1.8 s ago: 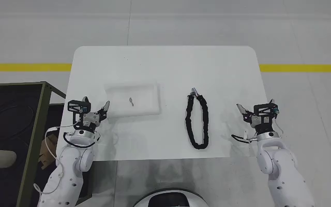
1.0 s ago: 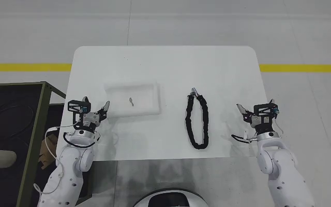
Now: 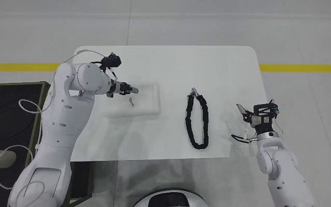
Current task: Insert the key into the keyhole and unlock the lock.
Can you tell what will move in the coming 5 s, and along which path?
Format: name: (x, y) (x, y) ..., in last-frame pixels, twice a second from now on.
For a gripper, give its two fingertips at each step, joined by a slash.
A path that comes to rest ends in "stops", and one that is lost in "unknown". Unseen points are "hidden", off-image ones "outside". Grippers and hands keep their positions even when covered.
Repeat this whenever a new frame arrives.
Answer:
small silver key: (131, 102) (131, 102) (131, 102) (131, 102) (128, 93) (127, 74) (129, 64) stops
robot's left gripper: (111, 91)/(139, 91) (122, 99)/(134, 99) (126, 99)/(133, 99) (130, 99)/(131, 99) (127, 90)/(128, 90) (127, 66)/(127, 66) (125, 62)/(125, 62) stops
robot's right gripper: (236, 105)/(270, 101) (236, 105)/(270, 101) (236, 105)/(270, 101) (236, 105)/(270, 101) (236, 105)/(270, 101) (236, 105)/(270, 101) (236, 105)/(270, 101) (193, 111)/(216, 98) (193, 109)/(215, 93) (196, 106)/(210, 97) (201, 96)/(201, 95)

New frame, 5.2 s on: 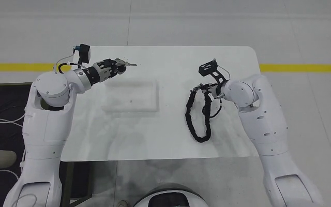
small silver key: (129, 64) (129, 64) (129, 64) (145, 73) (153, 78) (156, 81) (159, 84) (162, 86) (163, 87) (164, 87) (165, 90)
black sleeved chain lock: (199, 114) (192, 108) (178, 97) (178, 102) (177, 104) (176, 105) (175, 105) (175, 106) (175, 106) (174, 107) (173, 108)
robot's left gripper: (125, 62)/(125, 62) (125, 62)/(125, 62) (125, 62)/(125, 62) (134, 64)/(134, 64) (150, 80)/(150, 80) (153, 82)/(153, 82) (153, 80)/(153, 80) (157, 83)/(157, 83) (158, 84)/(158, 83) (159, 85)/(159, 84) (162, 89)/(162, 89)
robot's right gripper: (204, 92)/(204, 91) (195, 89)/(195, 89) (186, 87)/(186, 87) (182, 94)/(182, 94) (181, 96)/(181, 96) (178, 95)/(178, 95) (178, 96)/(178, 97) (180, 94)/(180, 95) (179, 96)/(179, 96) (178, 97)/(178, 97) (176, 99)/(176, 99)

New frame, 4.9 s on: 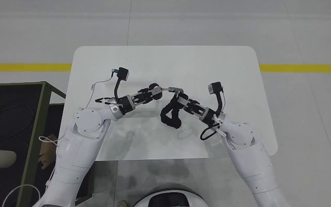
small silver key: (164, 90) (165, 91) (164, 93) (165, 92) (164, 93) (164, 93) (164, 95) (164, 97) (163, 99) (160, 96) (156, 92)
black sleeved chain lock: (173, 108) (173, 109) (173, 110) (174, 110) (176, 111) (176, 112) (175, 113) (175, 115) (174, 116) (178, 114) (180, 113)
robot's left gripper: (162, 88)/(162, 88) (163, 90)/(163, 90) (165, 93)/(165, 93) (161, 94)/(167, 93) (152, 93)/(153, 87) (157, 93)/(157, 93) (159, 96)/(159, 96) (159, 97)/(159, 97) (159, 98)/(160, 97) (159, 97)/(159, 97) (154, 93)/(154, 93)
robot's right gripper: (176, 98)/(176, 99) (177, 100)/(177, 100) (177, 101)/(177, 100) (177, 100)/(177, 100) (180, 100)/(180, 100) (179, 101)/(179, 101) (179, 103)/(179, 103) (178, 105)/(178, 105) (177, 106)/(177, 106) (181, 104)/(181, 104) (185, 102)/(184, 102)

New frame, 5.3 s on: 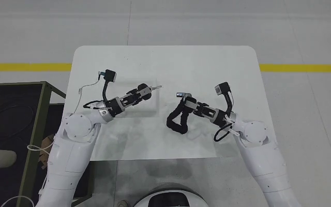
small silver key: (154, 88) (151, 84) (143, 70) (155, 81) (161, 94) (162, 105) (162, 110) (162, 109) (161, 110) (159, 111) (159, 114)
black sleeved chain lock: (180, 113) (190, 108) (190, 114) (193, 111) (196, 108) (193, 111) (183, 122) (179, 125) (179, 126) stops
robot's left gripper: (150, 88)/(150, 88) (146, 85)/(146, 85) (138, 73)/(138, 73) (146, 82)/(147, 83) (159, 105)/(159, 105) (159, 103)/(159, 104) (159, 111)/(159, 111) (159, 111)/(159, 111) (159, 112)/(159, 113) (156, 114)/(156, 114) (156, 117)/(156, 117)
robot's right gripper: (184, 103)/(184, 103) (194, 98)/(193, 98) (196, 101)/(195, 101) (199, 98)/(198, 98) (201, 95)/(201, 95) (200, 96)/(200, 97) (186, 110)/(186, 111) (179, 115)/(179, 115) (180, 113)/(180, 114) (179, 118)/(179, 118) (180, 120)/(180, 120)

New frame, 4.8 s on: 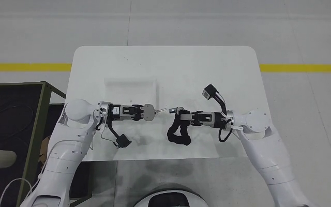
small silver key: (158, 111) (160, 117) (161, 116) (162, 118) (162, 119) (165, 115) (170, 109) (173, 104) (172, 99) (172, 95) (168, 86)
black sleeved chain lock: (179, 127) (179, 129) (178, 130) (177, 131) (176, 133) (177, 132) (180, 128) (181, 124) (181, 120) (180, 116) (179, 106)
robot's left gripper: (156, 114)/(156, 114) (157, 119)/(157, 119) (159, 119)/(159, 119) (158, 121)/(158, 121) (160, 121)/(160, 121) (158, 114)/(158, 117) (137, 97)/(146, 115) (129, 73)/(143, 107) (136, 68)/(145, 95) (136, 68)/(145, 95) (139, 71)/(136, 68)
robot's right gripper: (179, 118)/(179, 118) (180, 120)/(180, 120) (179, 121)/(179, 121) (178, 122)/(178, 122) (176, 125)/(176, 125) (179, 121)/(179, 121) (186, 112)/(186, 113) (188, 112)/(188, 112) (185, 103)/(185, 104) (185, 103)/(185, 104) (183, 96)/(183, 96)

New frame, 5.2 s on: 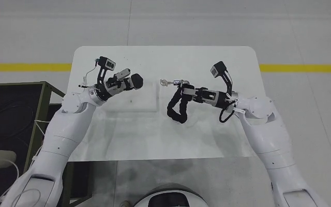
small silver key: (167, 83) (160, 92) (157, 91) (158, 92) (160, 96) (160, 97) (156, 100) (157, 101) (157, 103) (157, 105) (156, 107)
black sleeved chain lock: (179, 102) (173, 108) (171, 108) (171, 110) (171, 113) (171, 113) (169, 116) stops
robot's left gripper: (142, 79)/(127, 70) (153, 92)/(146, 88) (155, 93)/(152, 90) (153, 92)/(153, 92) (160, 106)/(160, 106) (150, 100)/(150, 100) (154, 101)/(148, 98) (159, 102)/(159, 102) (159, 102)/(160, 102) (160, 102)/(160, 103) (160, 105)/(161, 106)
robot's right gripper: (182, 91)/(182, 92) (175, 98)/(175, 98) (172, 98)/(172, 98) (172, 97)/(172, 98) (174, 105)/(174, 105) (174, 103)/(175, 103) (171, 107)/(171, 107) stops

